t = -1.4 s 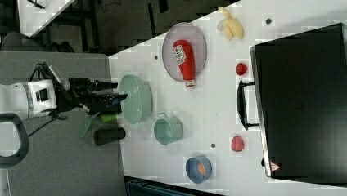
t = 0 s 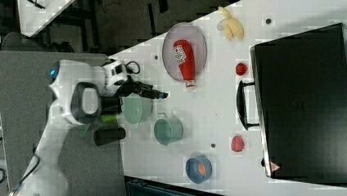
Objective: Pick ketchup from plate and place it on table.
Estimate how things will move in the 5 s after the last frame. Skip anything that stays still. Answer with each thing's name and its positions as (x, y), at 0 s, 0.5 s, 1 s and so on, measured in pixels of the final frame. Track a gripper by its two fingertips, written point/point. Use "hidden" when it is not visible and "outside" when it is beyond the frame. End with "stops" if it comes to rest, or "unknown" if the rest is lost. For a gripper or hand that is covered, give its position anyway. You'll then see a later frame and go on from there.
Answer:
red ketchup bottle: (184, 61) (184, 61) (184, 62) (181, 62) (177, 64) (173, 65) (157, 73) (144, 85) (176, 97) (209, 109) (214, 114)
black robot gripper: (168, 95)/(154, 88) (180, 84)/(165, 78) (191, 72)/(177, 67) (194, 67)/(179, 64) (190, 68)/(175, 64) (185, 69)/(171, 65) (171, 79)/(156, 74) (157, 94)/(141, 87) (182, 107)/(167, 98) (207, 120)/(193, 109) (190, 112)/(175, 99)

